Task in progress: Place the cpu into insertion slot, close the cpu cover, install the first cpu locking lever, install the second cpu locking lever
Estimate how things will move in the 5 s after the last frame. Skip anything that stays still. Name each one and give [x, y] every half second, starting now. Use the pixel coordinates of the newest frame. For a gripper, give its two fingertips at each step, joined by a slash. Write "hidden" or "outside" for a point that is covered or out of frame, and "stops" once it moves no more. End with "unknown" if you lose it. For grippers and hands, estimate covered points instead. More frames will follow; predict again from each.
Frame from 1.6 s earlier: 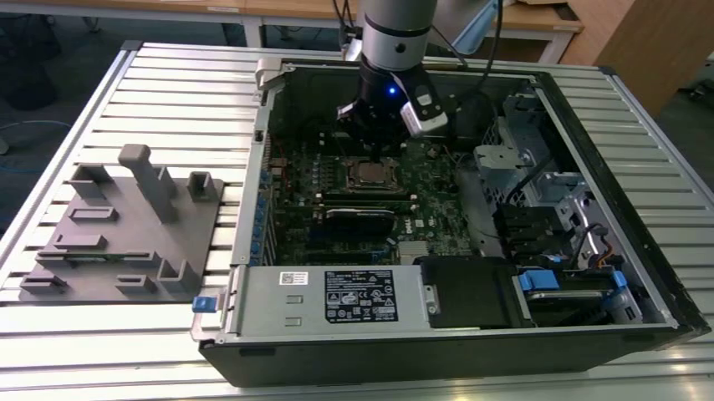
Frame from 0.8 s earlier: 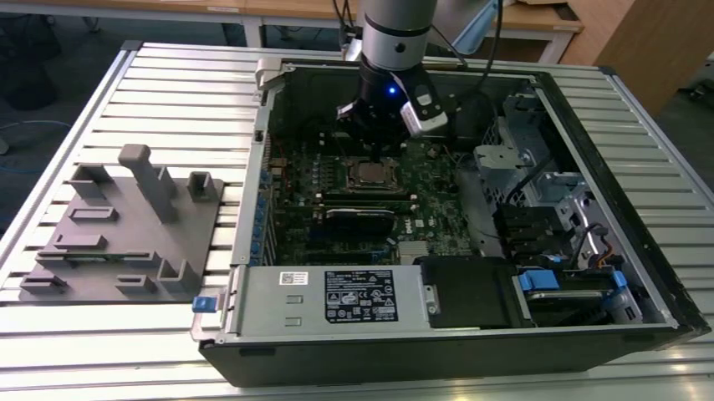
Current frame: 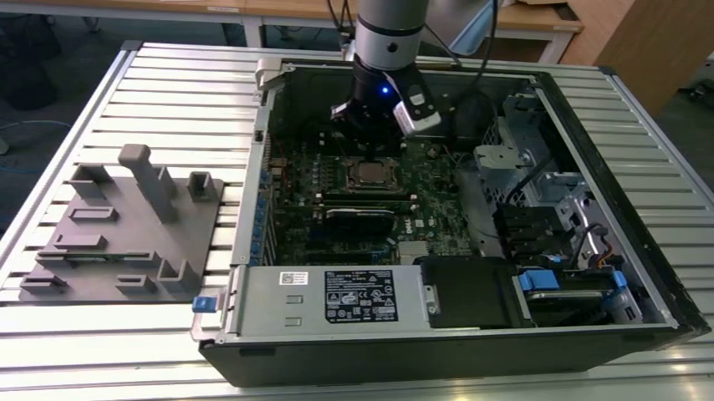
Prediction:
gripper: [369, 166]/[369, 166] [364, 166]/[364, 166] [360, 166]/[360, 166] [359, 166]/[359, 166] [359, 163]/[359, 163] [359, 162]/[359, 162] [359, 162]/[359, 162] [356, 162]/[356, 162] [351, 162]/[351, 162] stops

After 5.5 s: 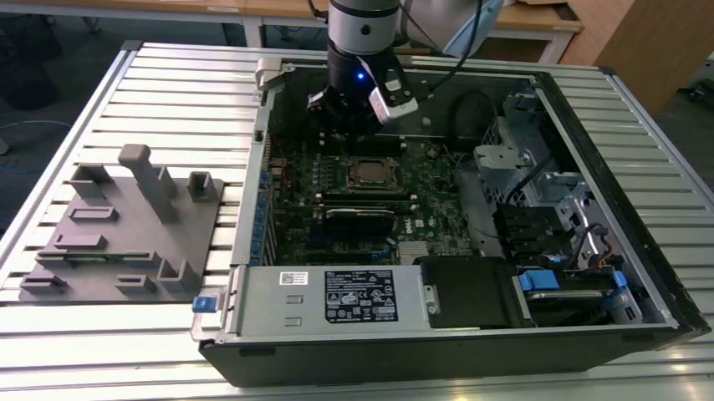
gripper: [351, 159]/[351, 159] [348, 159]/[348, 159] [344, 159]/[344, 159] [341, 159]/[340, 159] [336, 159]/[336, 159] [335, 159]/[335, 159] [335, 157]/[335, 157] [334, 157]/[334, 157] [331, 154]/[331, 154] [329, 150]/[329, 150] [327, 145]/[327, 145]

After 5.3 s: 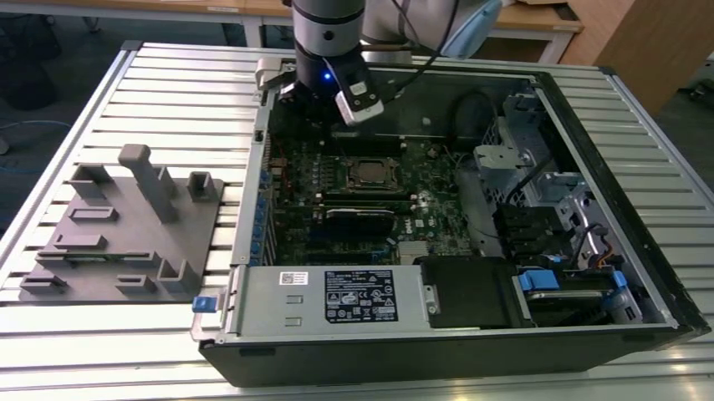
metal CPU locking lever: [339, 146] [339, 146] [339, 146] [339, 146] [341, 145] [342, 144] [346, 142] [353, 142] [361, 146] stops
gripper: [327, 144]/[326, 144] [325, 141]/[325, 141] [325, 139]/[325, 139] [325, 137]/[325, 137] [326, 138]/[325, 138] [331, 138]/[331, 138] [340, 138]/[340, 138] [349, 138]/[349, 138] [356, 139]/[356, 139] stops

